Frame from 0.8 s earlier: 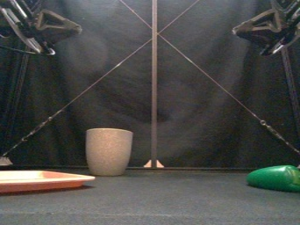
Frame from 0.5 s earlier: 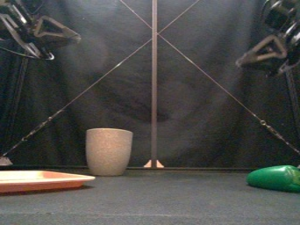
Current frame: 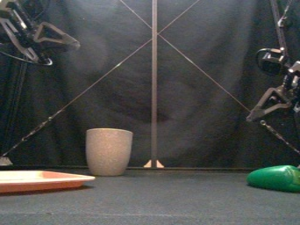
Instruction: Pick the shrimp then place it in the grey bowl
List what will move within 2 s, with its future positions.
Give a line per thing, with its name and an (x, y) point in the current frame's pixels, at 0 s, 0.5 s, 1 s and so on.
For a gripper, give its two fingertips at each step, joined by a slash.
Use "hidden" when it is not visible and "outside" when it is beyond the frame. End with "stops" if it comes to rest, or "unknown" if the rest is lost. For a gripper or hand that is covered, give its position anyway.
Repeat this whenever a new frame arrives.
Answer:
left gripper: (79, 45)/(77, 47) (80, 41)/(78, 44) (80, 45)/(78, 48) (79, 49)/(77, 51) (79, 51)/(77, 54)
right gripper: (247, 119)/(250, 121) (253, 130)/(256, 132) (261, 145)/(265, 146) (270, 160)/(275, 161) (275, 169)/(280, 169)

